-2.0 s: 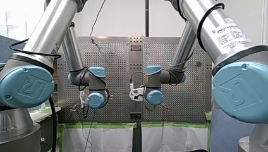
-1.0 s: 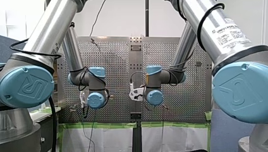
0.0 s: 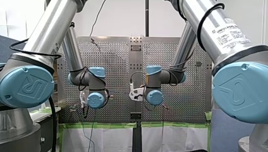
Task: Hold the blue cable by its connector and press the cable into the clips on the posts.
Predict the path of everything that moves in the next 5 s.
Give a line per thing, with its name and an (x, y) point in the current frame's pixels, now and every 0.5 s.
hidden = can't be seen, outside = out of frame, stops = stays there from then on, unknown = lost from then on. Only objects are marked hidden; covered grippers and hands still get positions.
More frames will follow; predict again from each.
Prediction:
robot's left gripper: (105, 93) (105, 93) (105, 93) (105, 93) (105, 93) (105, 93) (105, 92) (105, 92) (107, 100) (106, 104) (110, 95)
robot's right gripper: (143, 90) (143, 90) (143, 90) (143, 90) (143, 90) (143, 90) (142, 95) (142, 103) (142, 103) (142, 103) (138, 90)

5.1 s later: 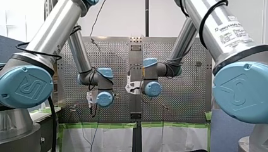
blue cable: (98, 118) (98, 113) (96, 107) (93, 102) (90, 98) (85, 95) (82, 92) (82, 90) (81, 90) (80, 90) (78, 90)
robot's left gripper: (110, 92) (108, 80) (107, 69) (101, 60) (96, 52) (89, 42) (86, 44) (85, 41) (84, 43) (80, 42) (84, 44)
robot's right gripper: (137, 87) (136, 70) (135, 58) (133, 59) (130, 53) (124, 52) (120, 43) (117, 39) (116, 38) (118, 39) (119, 39)

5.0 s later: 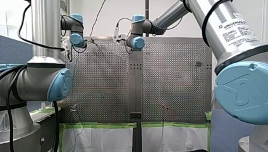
blue cable: (78, 90) (79, 92) (80, 92) (80, 92) (80, 92) (80, 92) (81, 92) (83, 92) (85, 90) stops
robot's left gripper: (84, 44) (84, 42) (84, 44) (86, 45) (86, 45) (84, 47) (84, 49) (84, 51) (84, 45) (87, 36) (90, 41)
robot's right gripper: (119, 39) (121, 42) (124, 40) (127, 45) (129, 44) (129, 45) stops

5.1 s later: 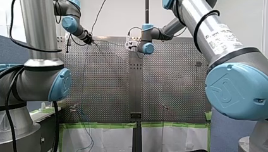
robot's left gripper: (91, 41) (90, 39) (89, 39) (89, 39) (96, 38) (98, 42) (100, 41) stops

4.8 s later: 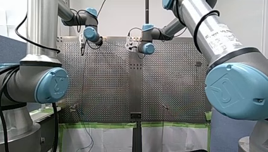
blue cable: (86, 90) (86, 90) (86, 89) (86, 89) (86, 85) (87, 81) (89, 80) (91, 81) (93, 81) (97, 82) (99, 83)
robot's left gripper: (100, 42) (101, 42) (102, 45) (109, 57) (115, 72) (120, 81) (122, 85) (122, 88) (123, 95) (128, 102) (134, 110)
robot's right gripper: (131, 47) (131, 47) (131, 51) (135, 59) (140, 65) (145, 70) (147, 78) (151, 91) (157, 107) (164, 120) (171, 118)

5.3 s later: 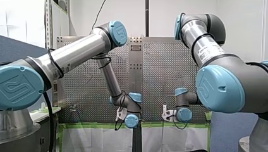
blue cable: (100, 83) (102, 83) (103, 83) (105, 82) (106, 83) stops
robot's left gripper: (137, 114) (142, 113) (146, 117) (151, 110) (155, 111) (158, 109) (157, 109) (157, 108) (157, 111) (155, 109) (154, 106)
robot's right gripper: (175, 117) (179, 115) (179, 112) (186, 110) (189, 108) (192, 107) (191, 107) (191, 108) (191, 107) (192, 103) (191, 100)

